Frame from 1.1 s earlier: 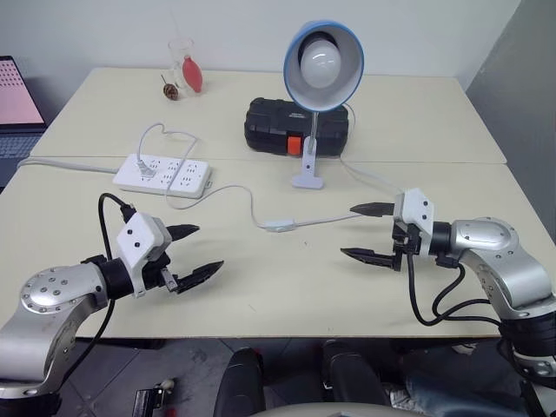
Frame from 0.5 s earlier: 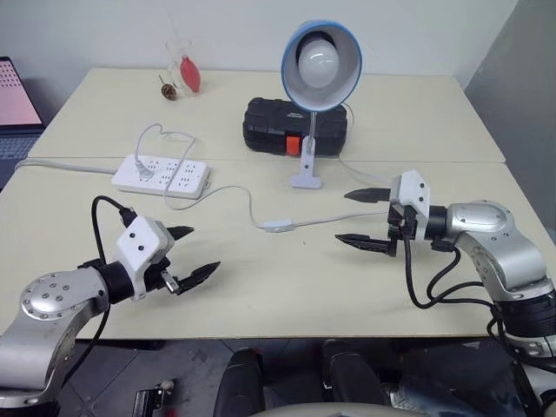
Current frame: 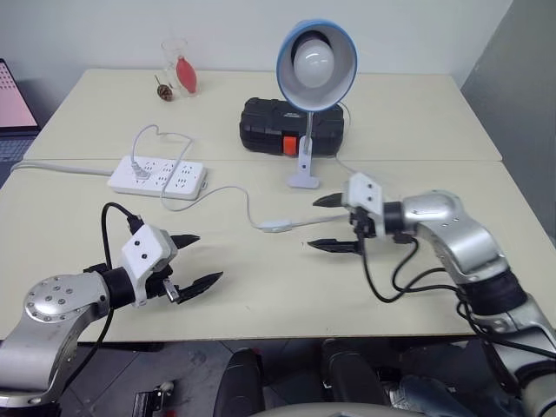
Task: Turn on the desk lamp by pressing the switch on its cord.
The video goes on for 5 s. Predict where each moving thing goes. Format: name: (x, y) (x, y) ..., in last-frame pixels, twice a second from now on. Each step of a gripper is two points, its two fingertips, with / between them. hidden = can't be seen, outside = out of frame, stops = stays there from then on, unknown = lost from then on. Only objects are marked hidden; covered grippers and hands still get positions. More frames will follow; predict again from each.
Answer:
white inline cord switch: (276, 226) (278, 227) (278, 227) (275, 232) (271, 240) (270, 243) (272, 246) stops
left gripper: (201, 237)/(223, 272) (201, 236)/(224, 271) (205, 238)/(227, 272) (218, 225)/(238, 262) (245, 220)/(260, 259) (260, 225)/(271, 263) (268, 237)/(273, 259) (272, 243)/(274, 255) (273, 239)/(276, 258) (274, 236)/(278, 261) (277, 242)/(279, 255)
right gripper: (312, 204)/(307, 243) (298, 210)/(294, 239) (289, 219)/(287, 235) (284, 226)/(281, 238) (281, 233)/(279, 246) (281, 236)/(279, 249) (281, 238)/(280, 252) stops

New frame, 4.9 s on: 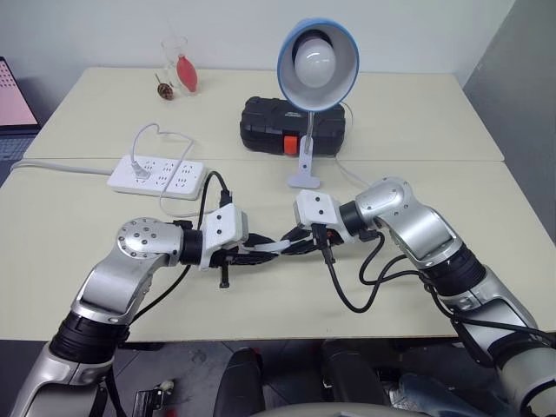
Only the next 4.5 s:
white inline cord switch: (272, 248) (271, 248) (268, 248) (268, 248) (270, 248) (271, 243) (272, 235) (274, 228) stops
left gripper: (277, 242)/(279, 255) (276, 242)/(278, 255) (267, 240)/(271, 265) (268, 242)/(271, 265) (272, 245)/(275, 258) (260, 244)/(266, 261) (239, 242)/(249, 267) (218, 240)/(233, 273) (212, 231)/(232, 260) (209, 228)/(230, 255)
right gripper: (280, 241)/(280, 254) (279, 241)/(279, 254) (276, 241)/(276, 254) (276, 241)/(276, 254) (278, 240)/(278, 254) (278, 236)/(278, 249) (279, 229)/(278, 241) (280, 222)/(278, 233) (297, 207)/(297, 238) (310, 199)/(308, 239)

